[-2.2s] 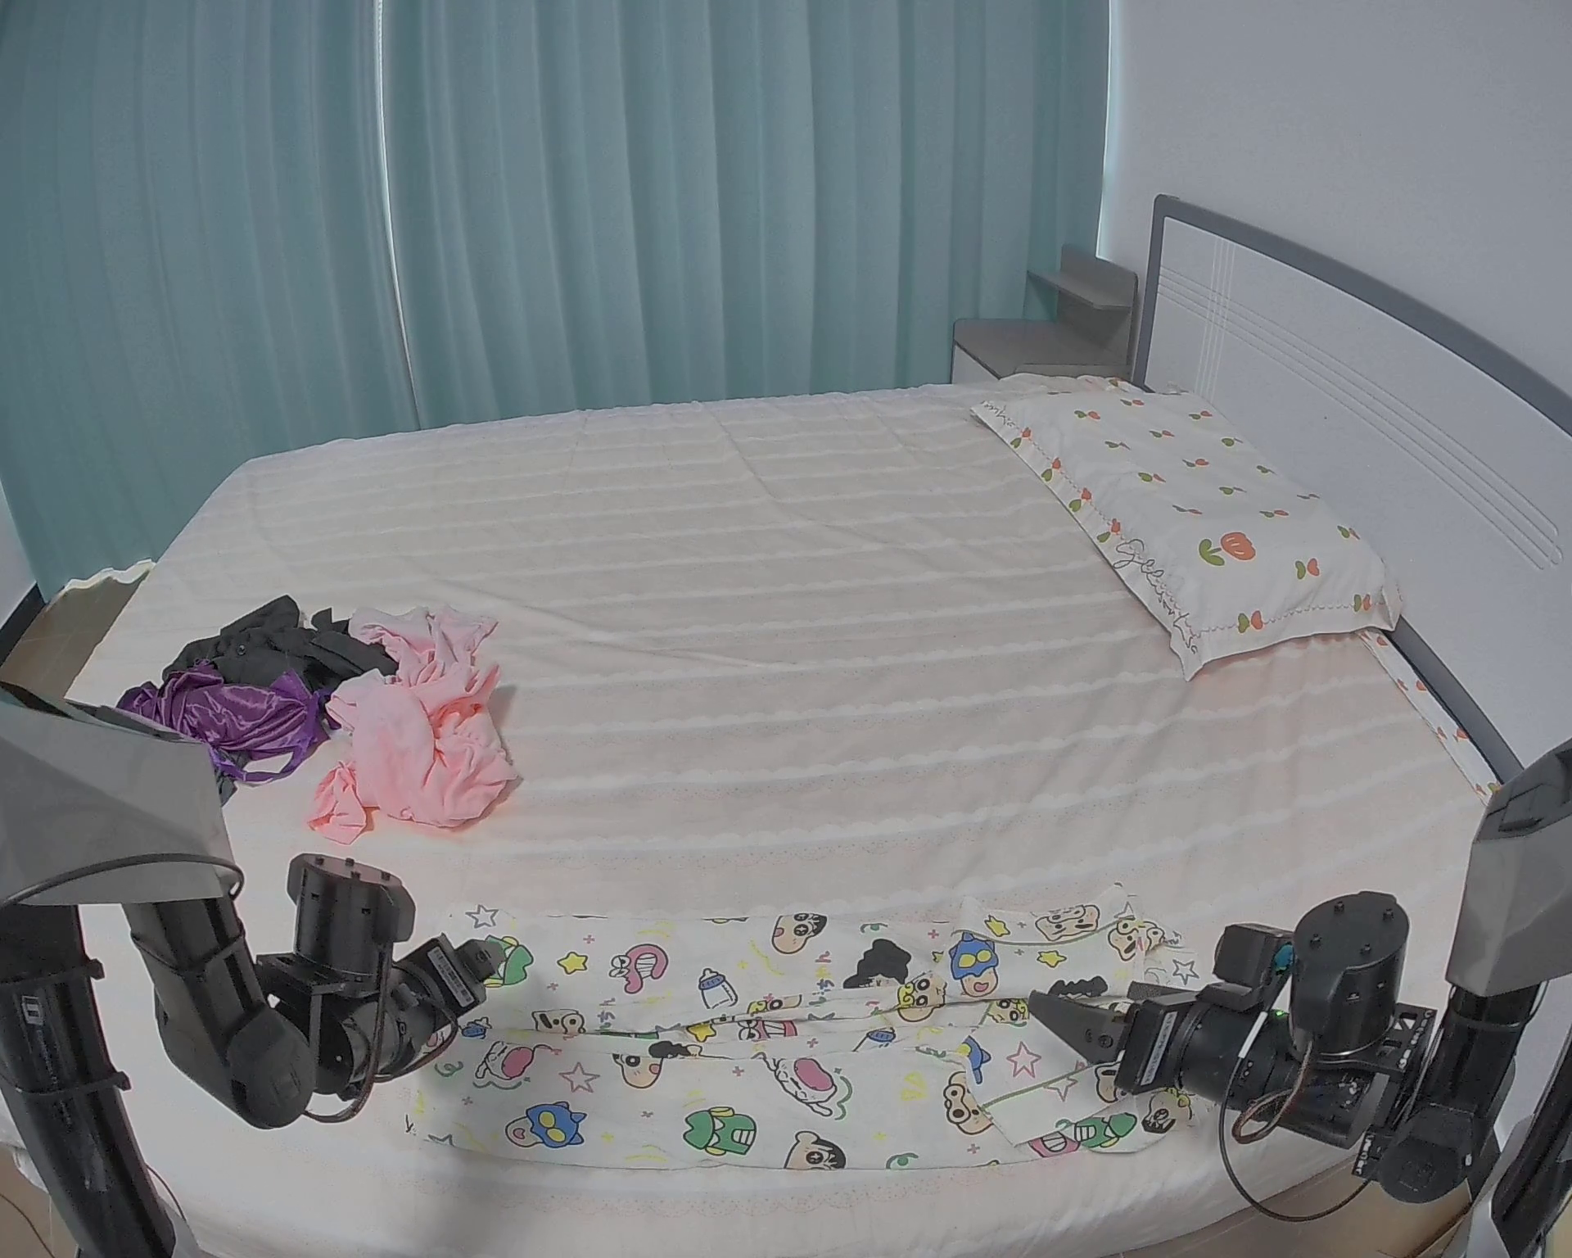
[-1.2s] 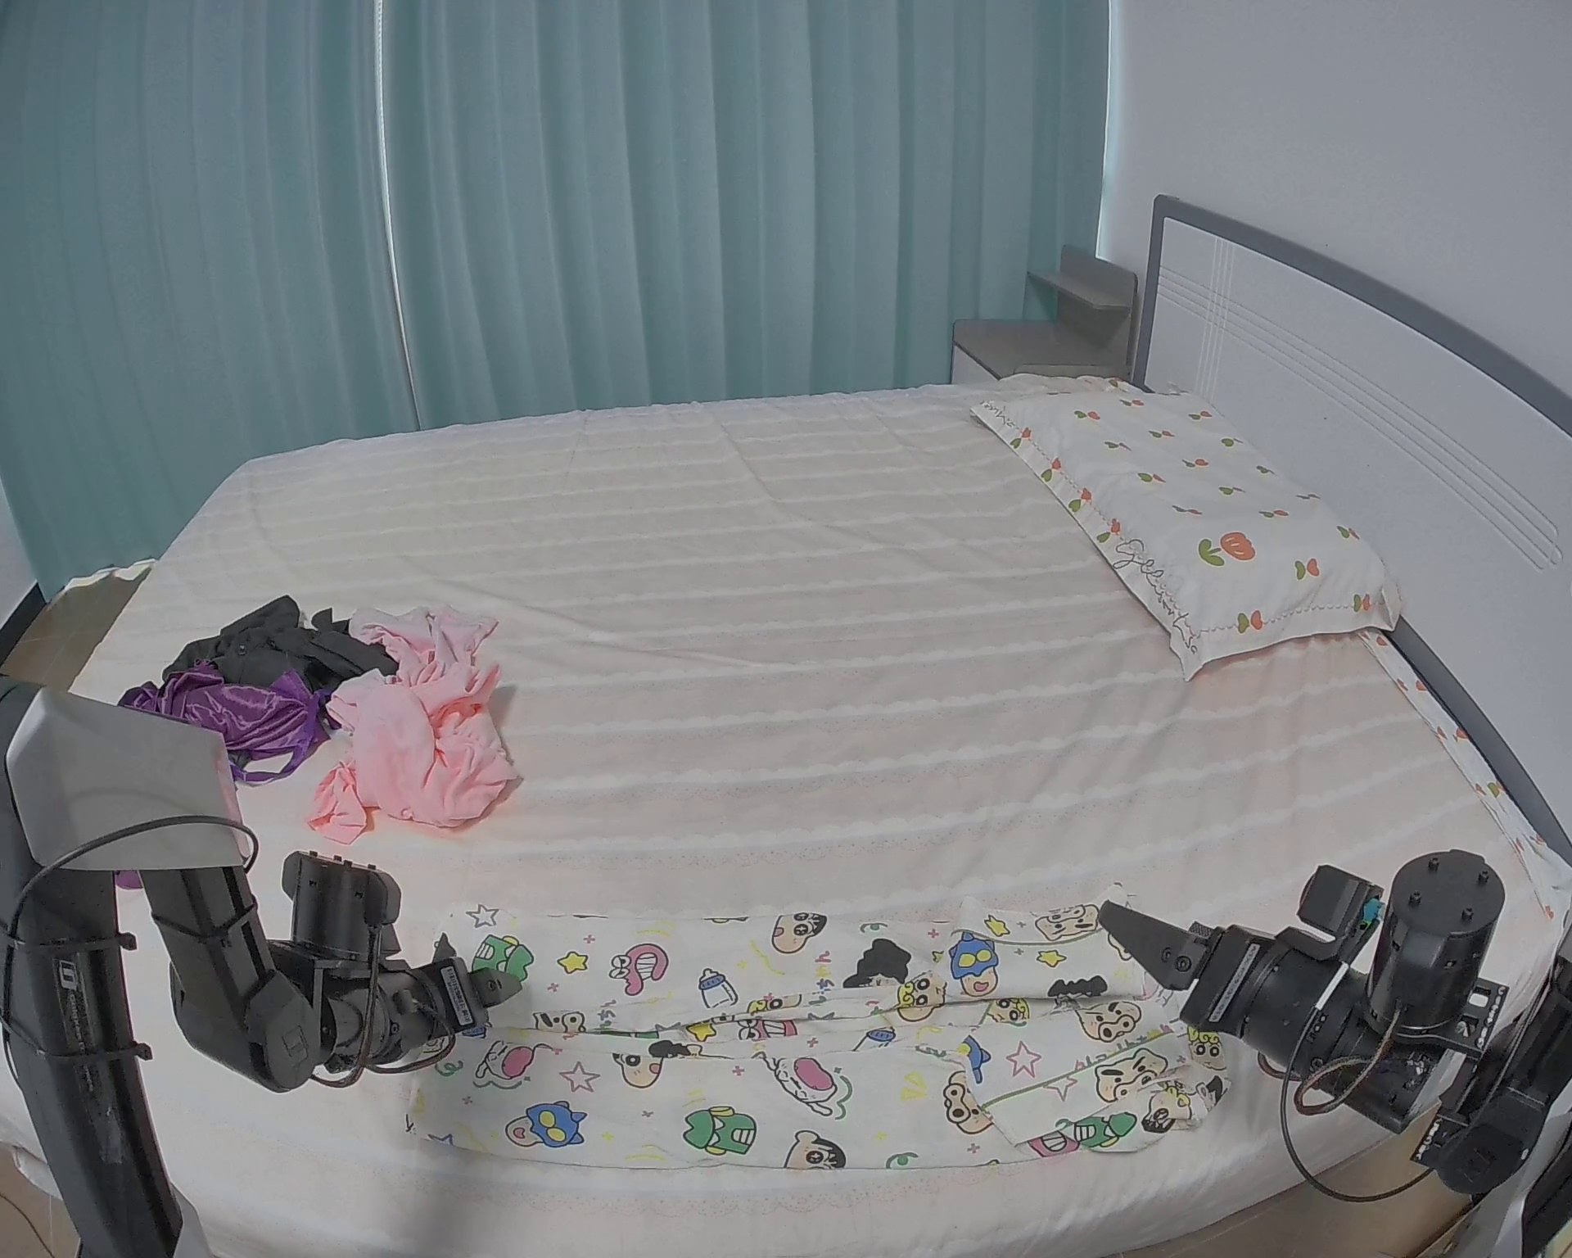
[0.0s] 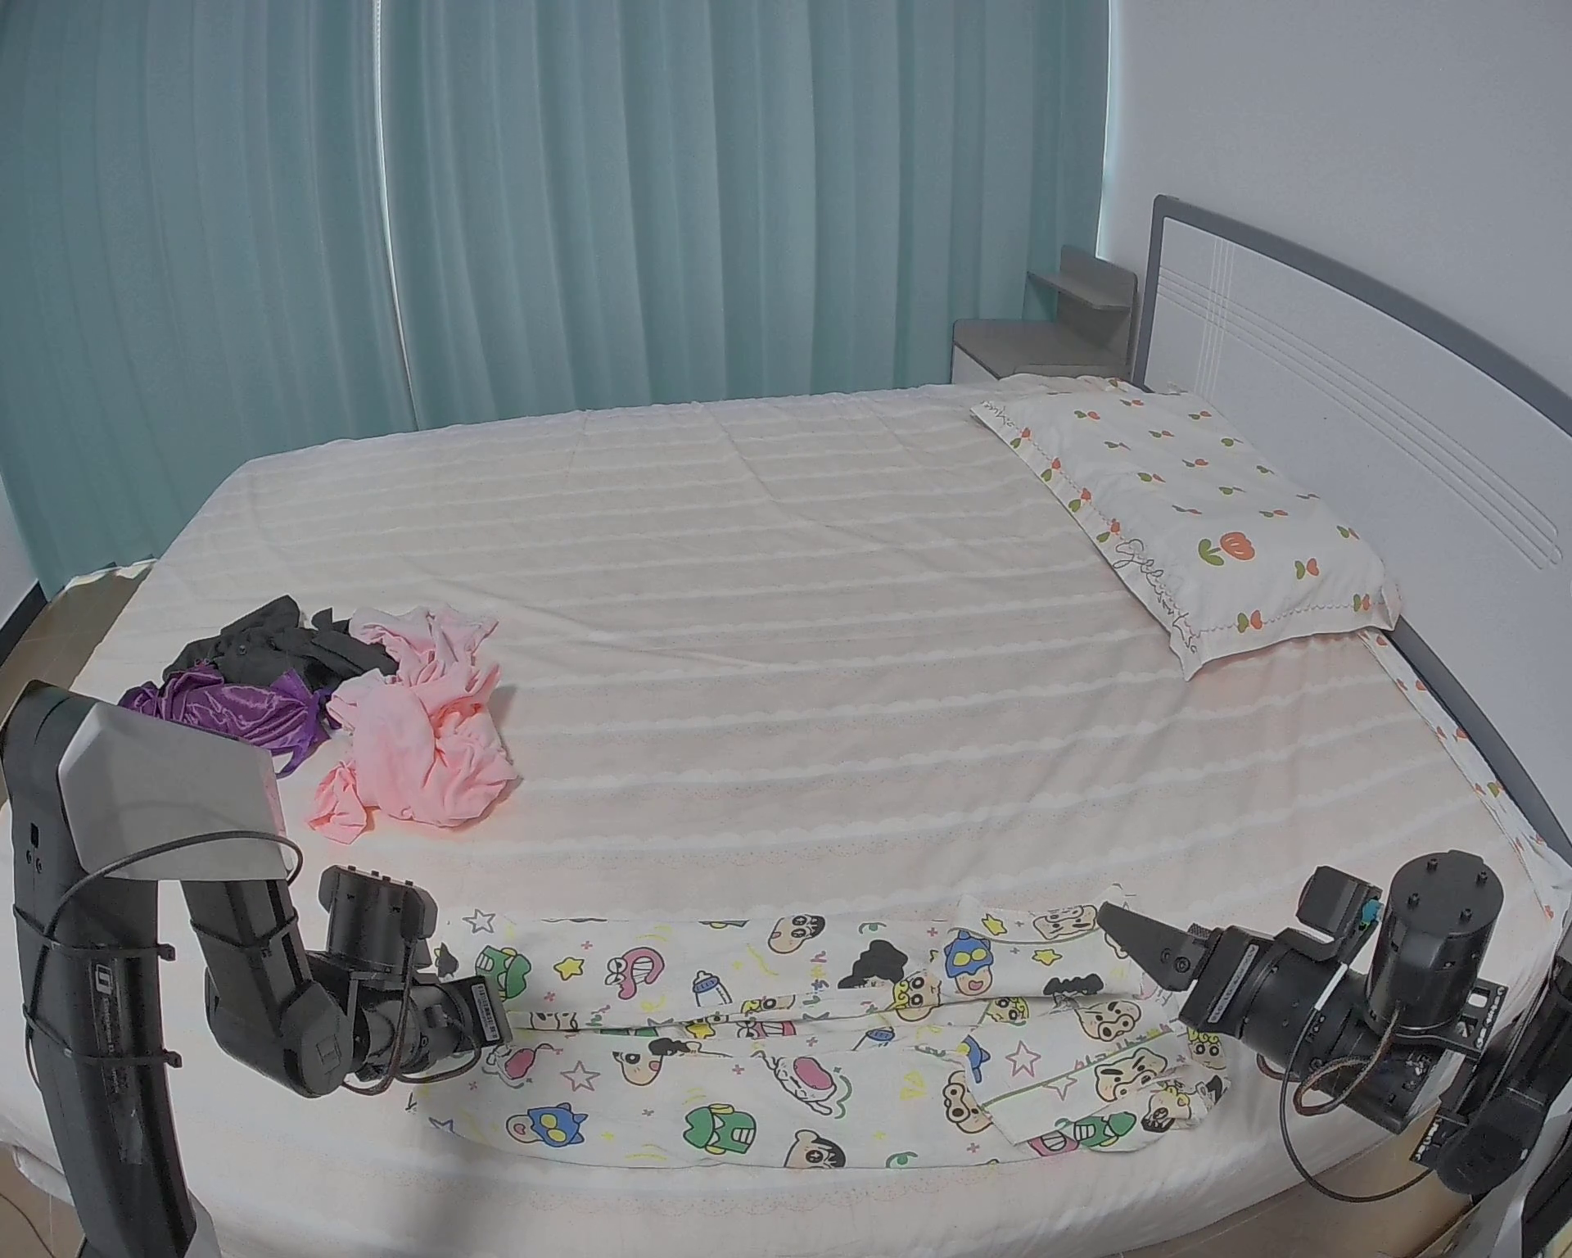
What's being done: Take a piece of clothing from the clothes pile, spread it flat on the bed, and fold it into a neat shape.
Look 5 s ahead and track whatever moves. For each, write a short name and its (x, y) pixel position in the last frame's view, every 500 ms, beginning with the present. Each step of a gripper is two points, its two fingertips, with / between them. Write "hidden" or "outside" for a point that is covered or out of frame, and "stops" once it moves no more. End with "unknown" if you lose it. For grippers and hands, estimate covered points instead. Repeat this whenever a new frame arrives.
white cartoon-print garment: (811, 1034) (739, 1036) (632, 1033) (551, 1029) (556, 1023) (608, 1025) (644, 1031) (661, 1033) (671, 1034) (675, 1034) (685, 1027)
robot's left gripper: (480, 1012)/(486, 1011) (395, 978)/(400, 976) (258, 929)/(263, 927) (143, 872)/(147, 869) (288, 848)/(295, 846) (531, 882)/(540, 880) (678, 911)/(686, 908) (739, 913)/(748, 910) (692, 940)/(806, 898) (627, 933)/(769, 870) (501, 1010)/(607, 906)

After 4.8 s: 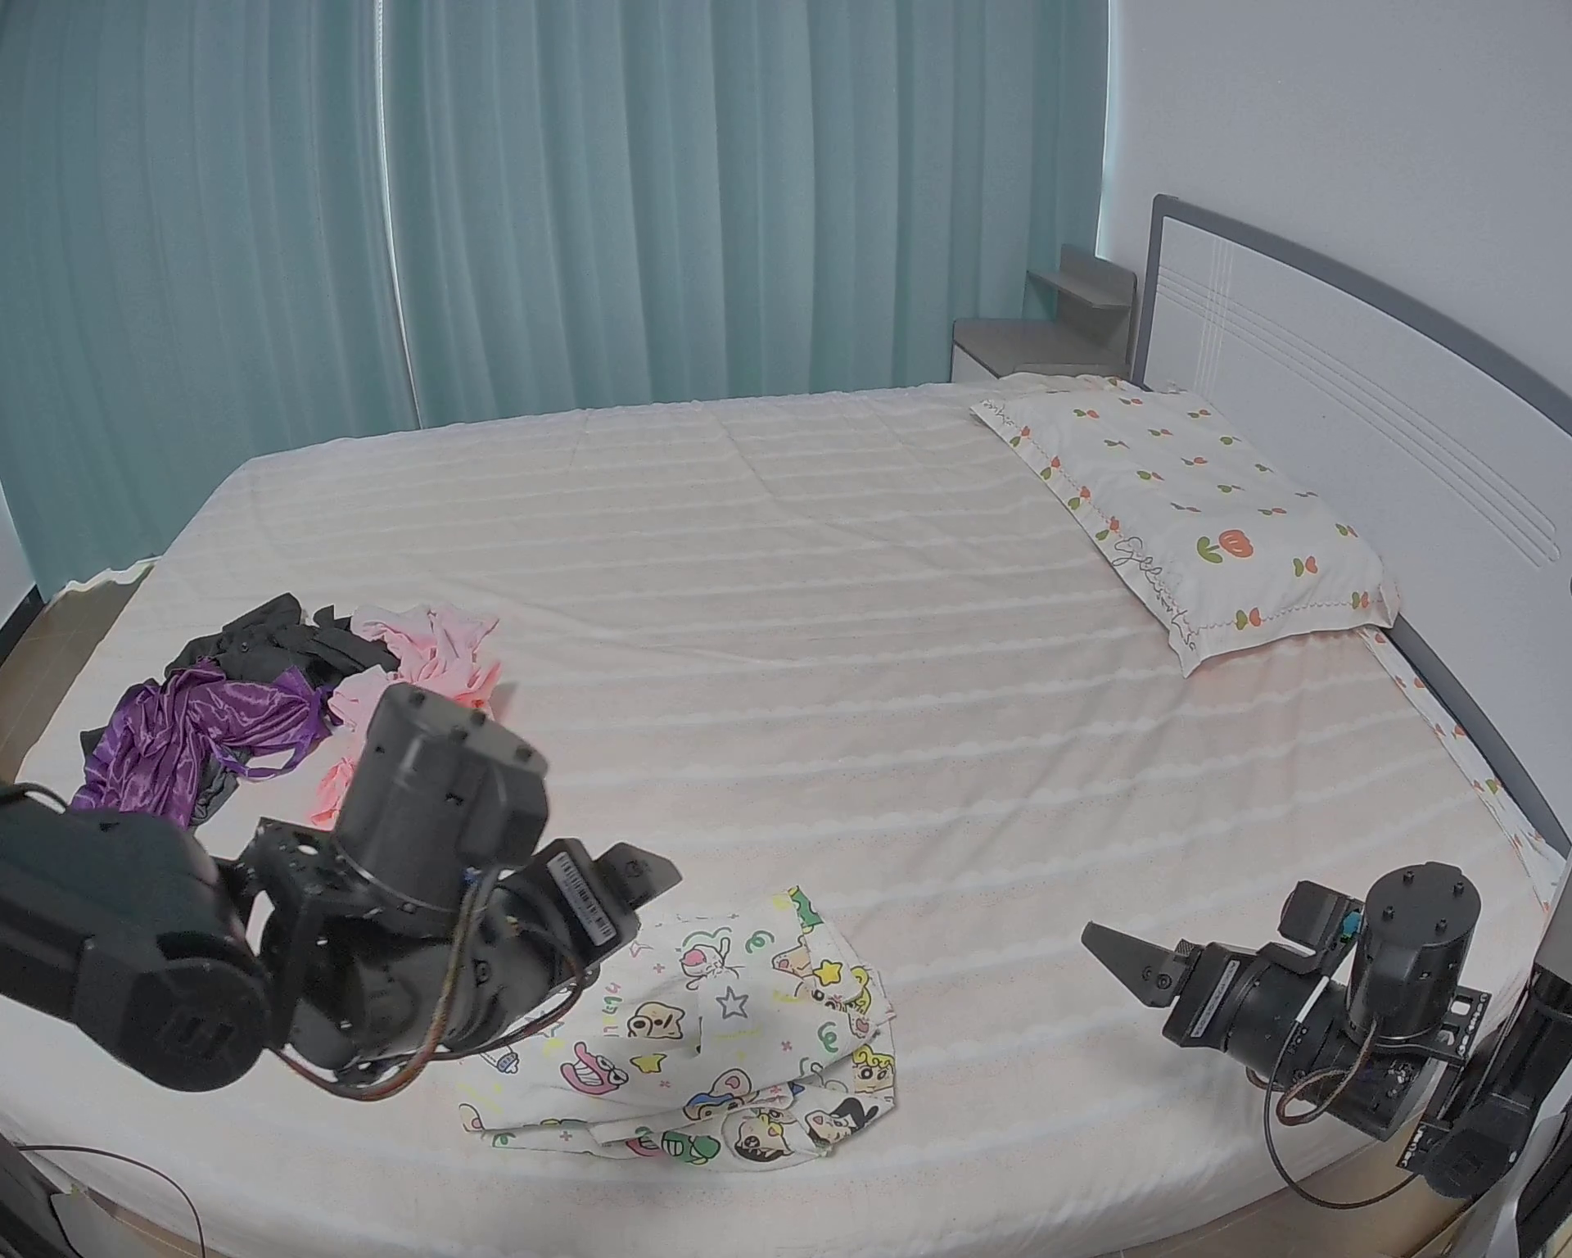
white cartoon-print garment: (675, 1032) (704, 1019) (733, 1005) (786, 1002) (856, 1006) (884, 1007) stops
robot's left gripper: (530, 986)/(650, 891) (455, 966)/(520, 840) (435, 947)/(486, 821) (442, 966)/(493, 843) (457, 994)/(506, 871) (463, 1000)/(513, 880) (466, 1007)/(516, 889) (467, 1011)/(517, 892) (467, 1015)/(518, 898) stops
robot's right gripper: (1092, 930)/(1181, 949) (1080, 942)/(1173, 959) (1069, 947)/(1164, 958) (1002, 912)/(1104, 914) (954, 938)/(1057, 917) (910, 970)/(1013, 923) (981, 965)/(985, 963) (1026, 1042)/(1031, 1040) (1056, 1083)/(1062, 1081) (1020, 1093)/(1148, 1073) (991, 1043)/(1111, 1040)

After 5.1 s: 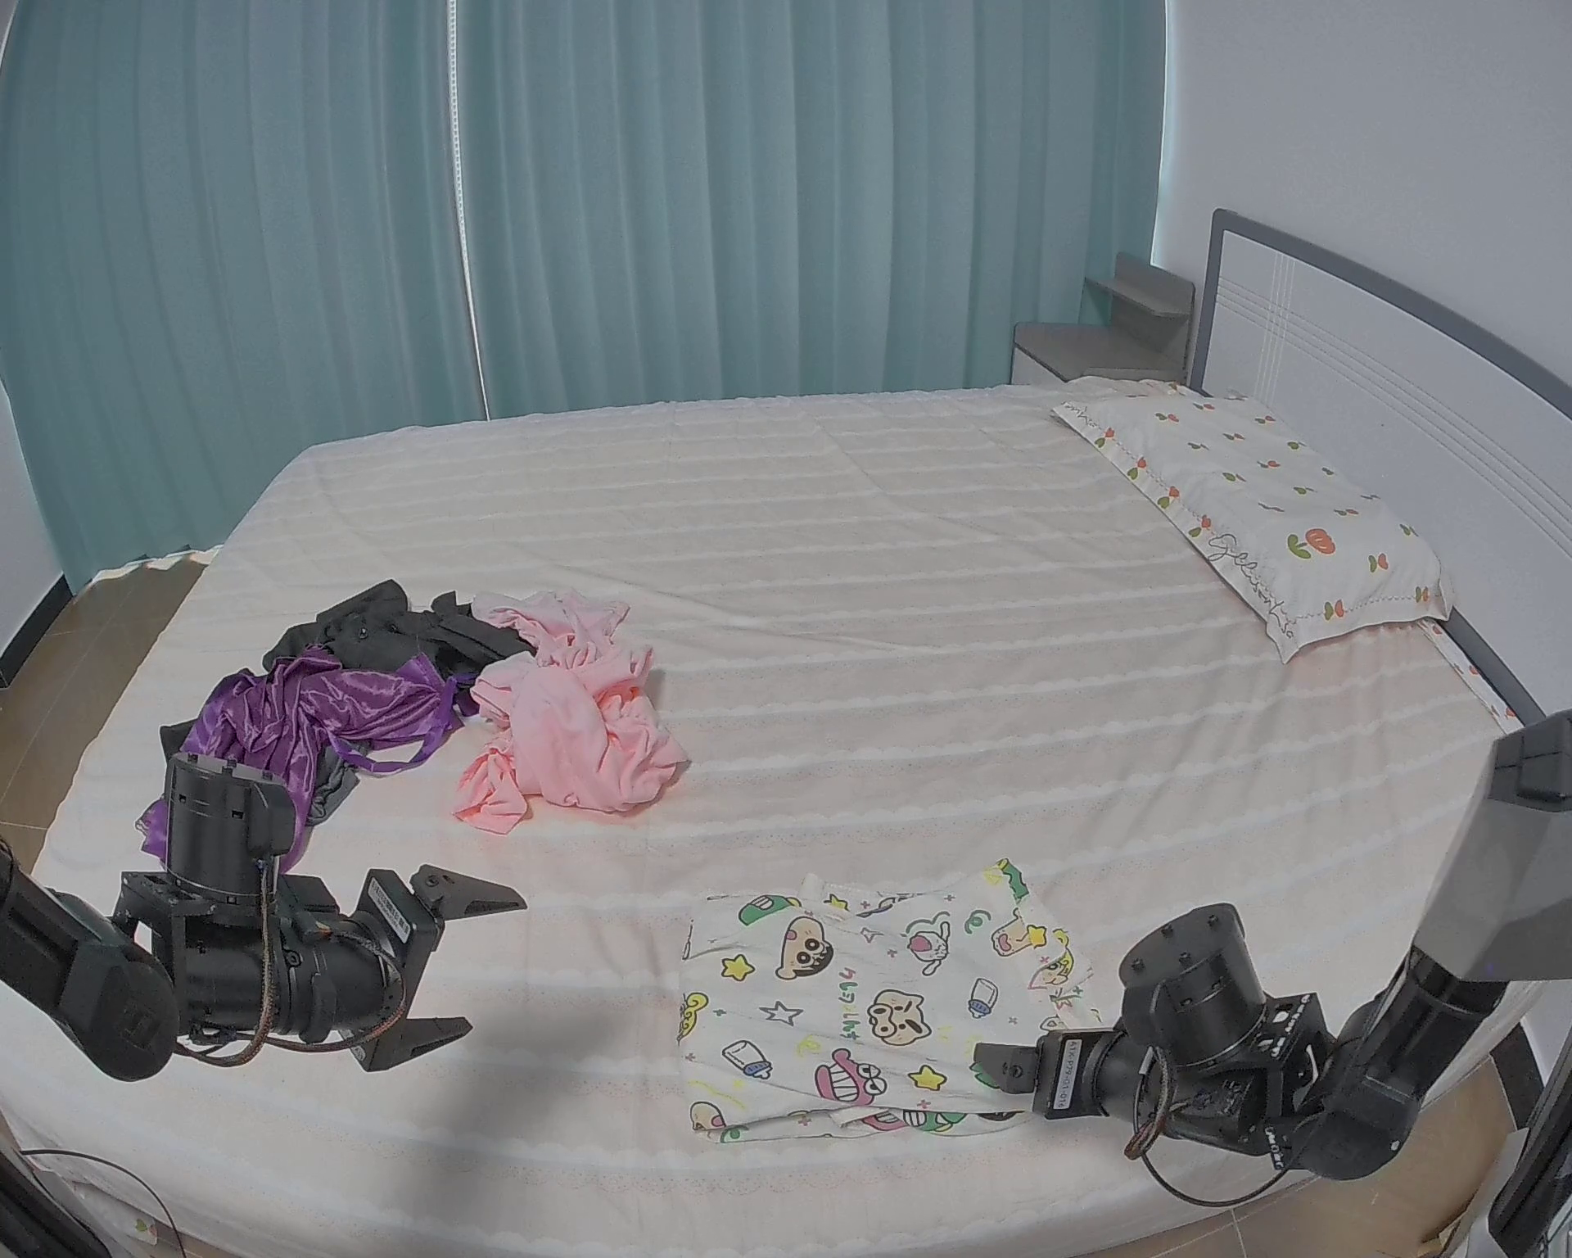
robot's left gripper: (469, 1023)/(520, 907) (469, 1027)/(521, 911) (481, 1042)/(532, 927) (488, 1049)/(536, 938) stops
robot's right gripper: (979, 1049)/(1097, 1046) (1012, 1049)/(1126, 1048) (999, 889)/(1095, 910) (954, 892)/(1043, 901) (938, 900)/(1024, 909) (999, 895)/(1003, 895) (1024, 869)/(1028, 870) (1032, 847)/(1052, 852) (1008, 874)/(1094, 895) (969, 1014)/(1064, 1013) (985, 1026)/(1083, 1025)

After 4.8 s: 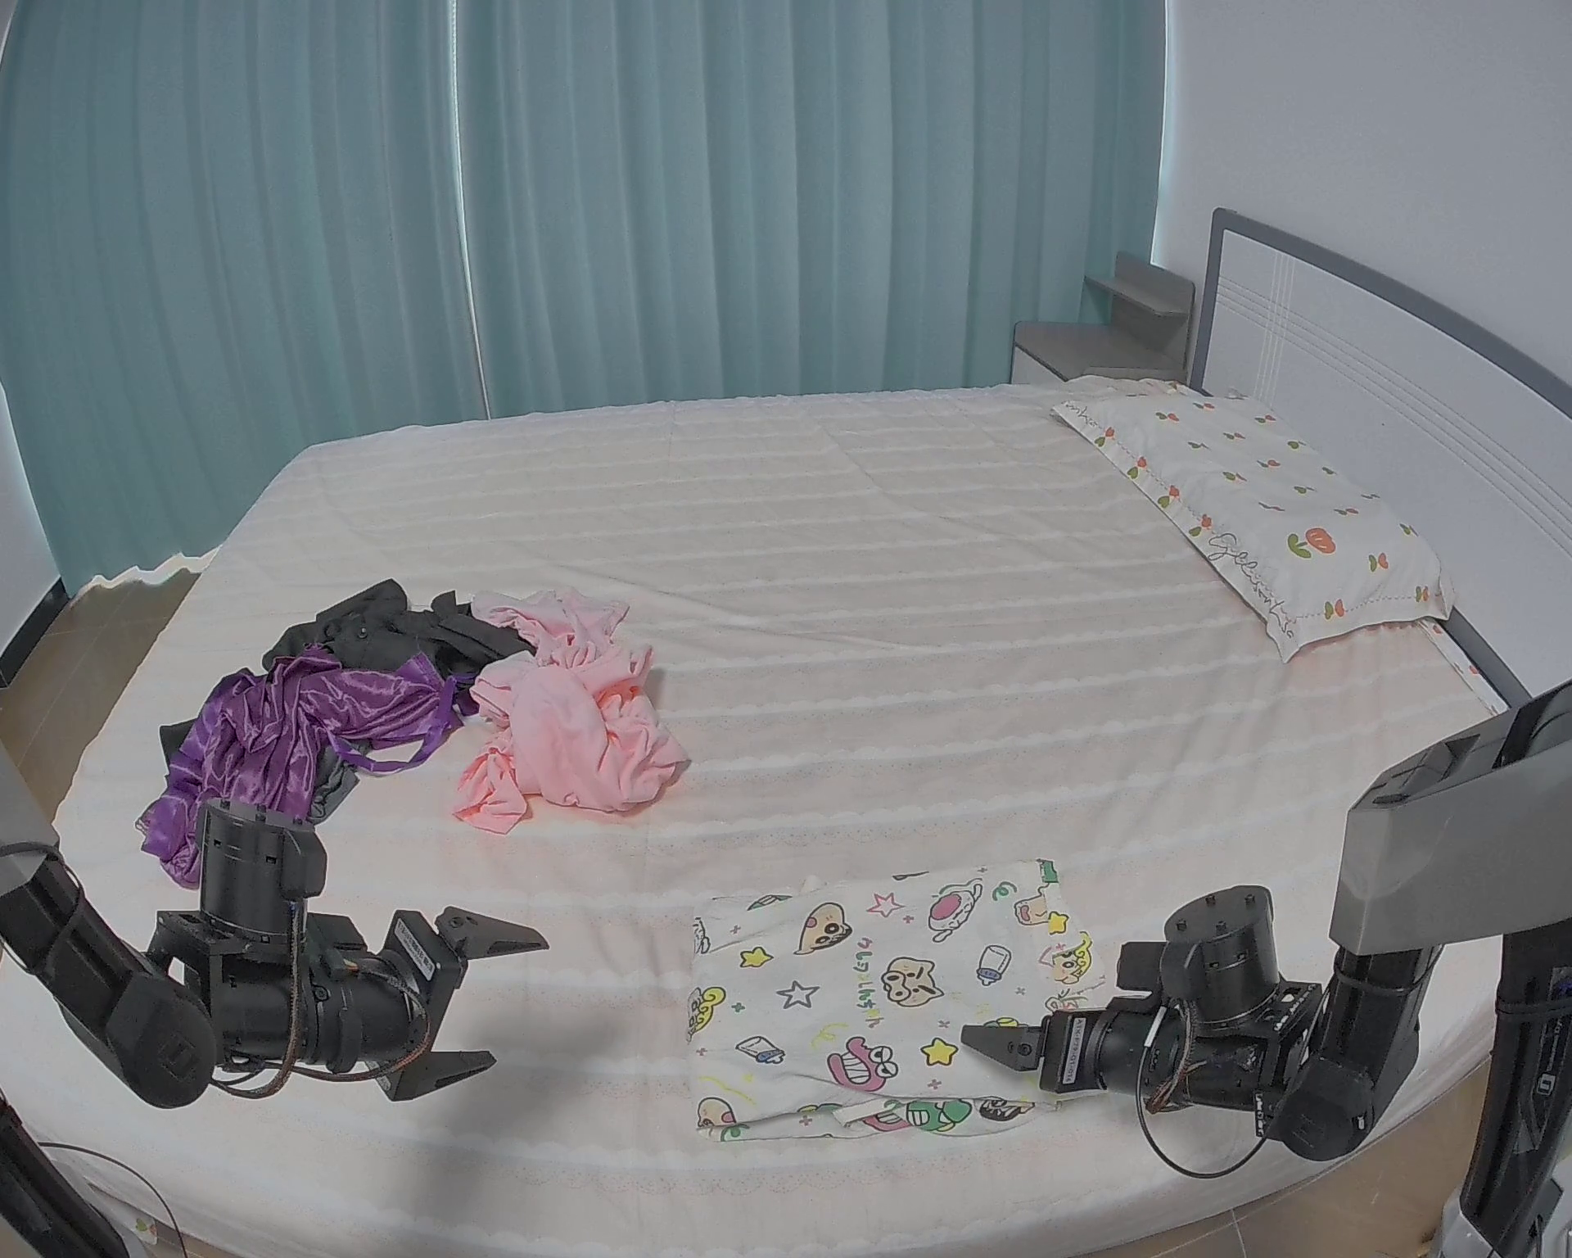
robot's left gripper: (492, 1055)/(541, 945) (491, 1057)/(541, 948) (492, 1059)/(541, 949) (491, 1061)/(541, 951) (491, 1061)/(541, 951) (492, 1058)/(543, 950) (588, 1032)/(684, 964) (669, 1017)/(782, 989) (732, 1009)/(763, 1003) (739, 1003)/(750, 1001) (726, 993)/(737, 990)
robot's right gripper: (971, 1028)/(1066, 1026) (991, 1032)/(1089, 1034) (1050, 1057)/(1054, 1057) (1078, 1066)/(1082, 1066) (1099, 1085)/(1103, 1085) (1054, 1077)/(1138, 1078) (1050, 1013)/(1140, 1024) (1014, 959)/(1100, 978) (1003, 981)/(1045, 989) (1017, 974)/(1022, 975) (1017, 971)/(1022, 972)

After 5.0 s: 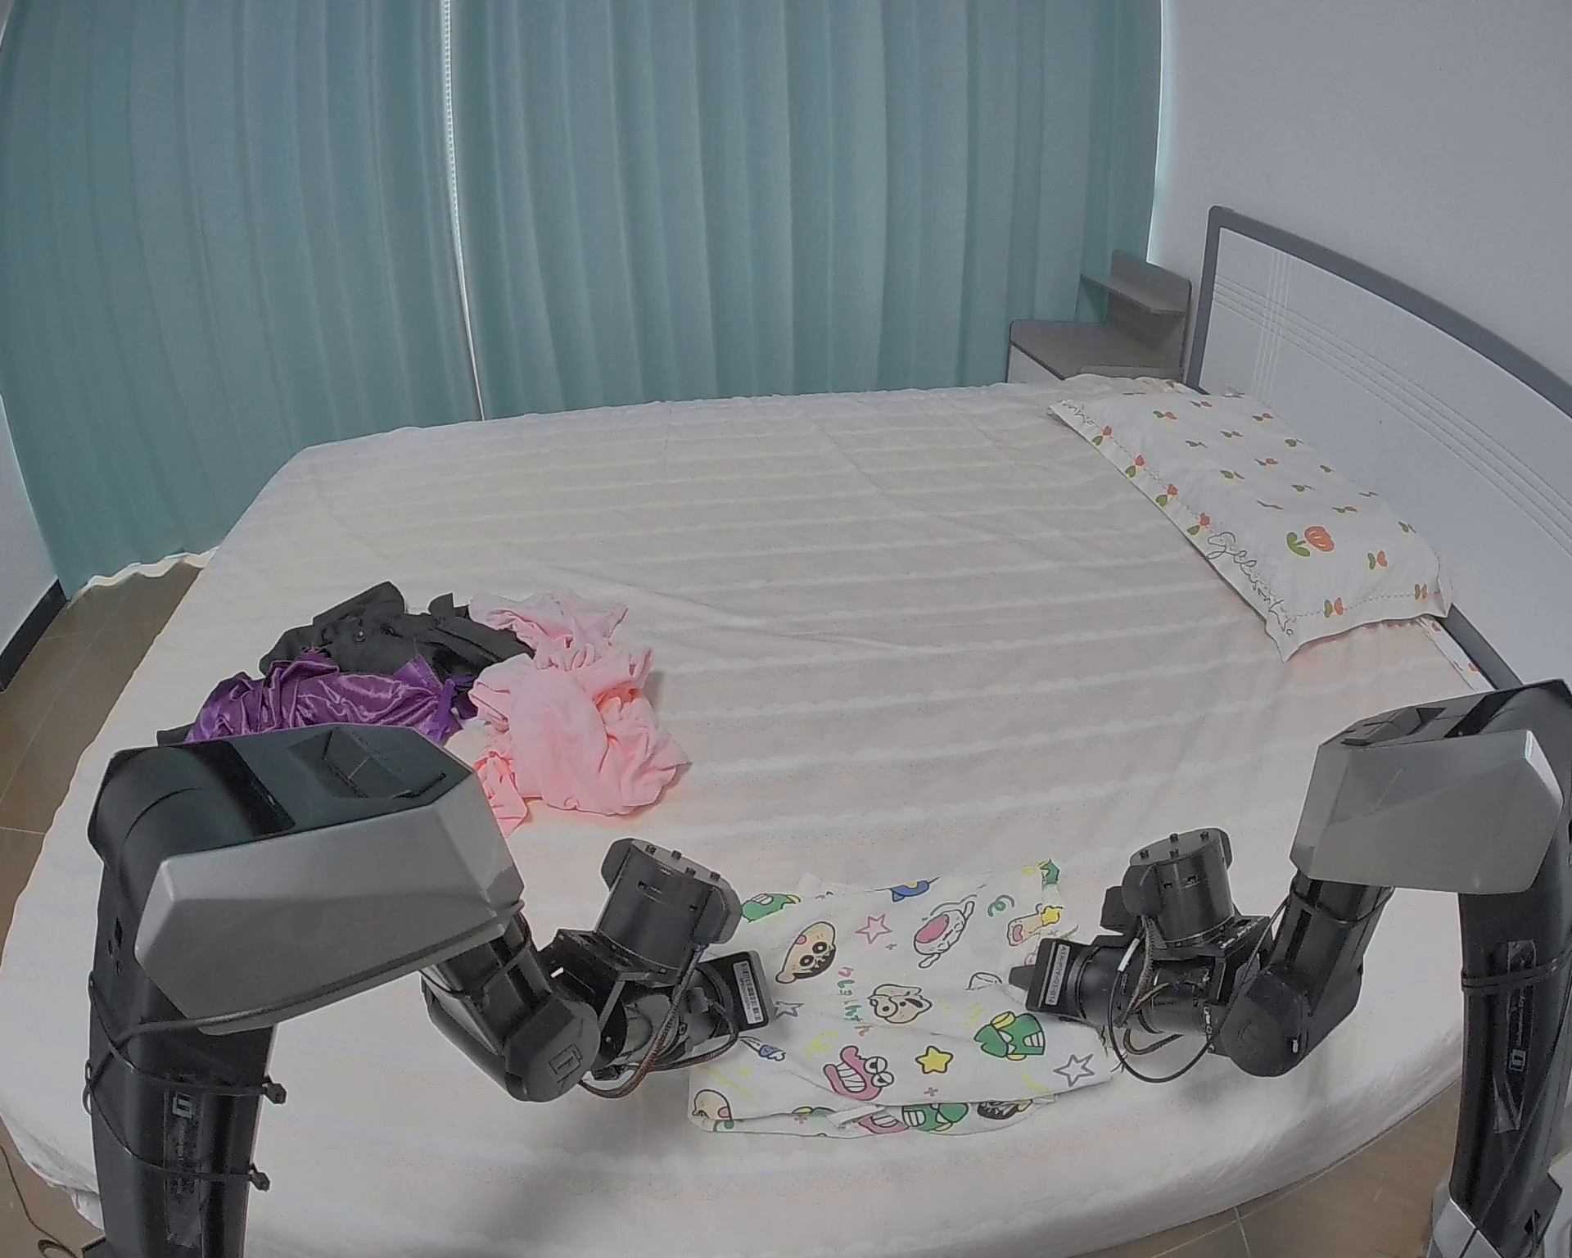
white cartoon-print garment: (892, 1003) (880, 1005) (869, 1007) (859, 1012) (862, 1020) stops
robot's left gripper: (726, 993)/(737, 990) (712, 995)/(723, 992) (694, 1001)/(704, 999) (683, 1012)/(694, 1010) (645, 1028)/(728, 1005) (597, 1048)/(708, 1015) (584, 1091)/(681, 1039) (573, 1120)/(663, 1061) stops
robot's right gripper: (1017, 971)/(1022, 972) (1005, 970)/(1010, 971) (990, 968)/(995, 969) (983, 971)/(988, 972) (963, 971)/(1010, 978) (969, 1010)/(1063, 1015) (995, 1061)/(1078, 1056) (1046, 1086)/(1049, 1086) (1035, 1098)/(1094, 1091) (1010, 934)/(1098, 943) (938, 884)/(1028, 900)

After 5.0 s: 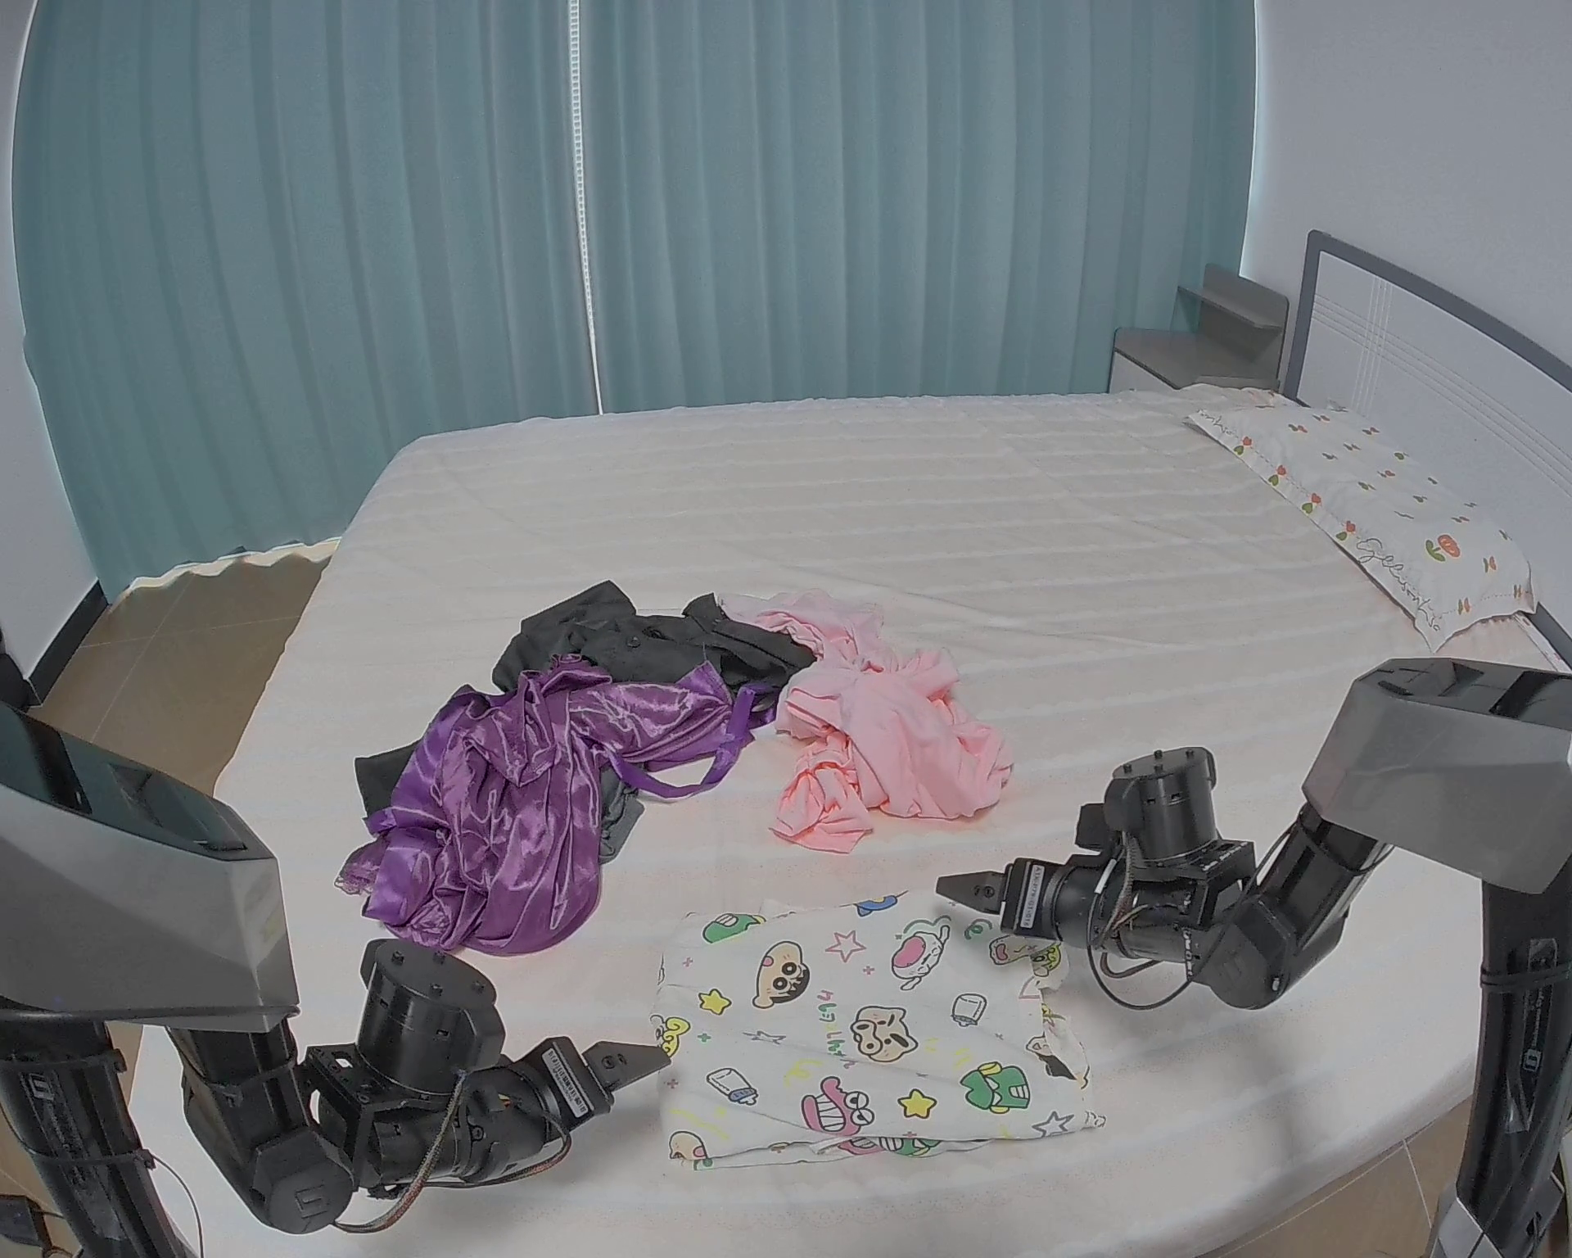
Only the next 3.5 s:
robot's left gripper: (571, 1119)/(661, 1059) (571, 1119)/(660, 1060) (570, 1120)/(659, 1060) (569, 1122)/(658, 1061) (527, 1049)/(615, 990) (348, 894)/(454, 859) (142, 918)/(247, 912) outside/(74, 997)
robot's right gripper: (938, 884)/(1028, 900) (959, 894)/(969, 896) (984, 854)/(988, 855) (988, 859)/(1001, 863) (1006, 807)/(1094, 844) (1182, 752)/(1283, 769) (1407, 826)/(1492, 824) (1514, 997)/outside

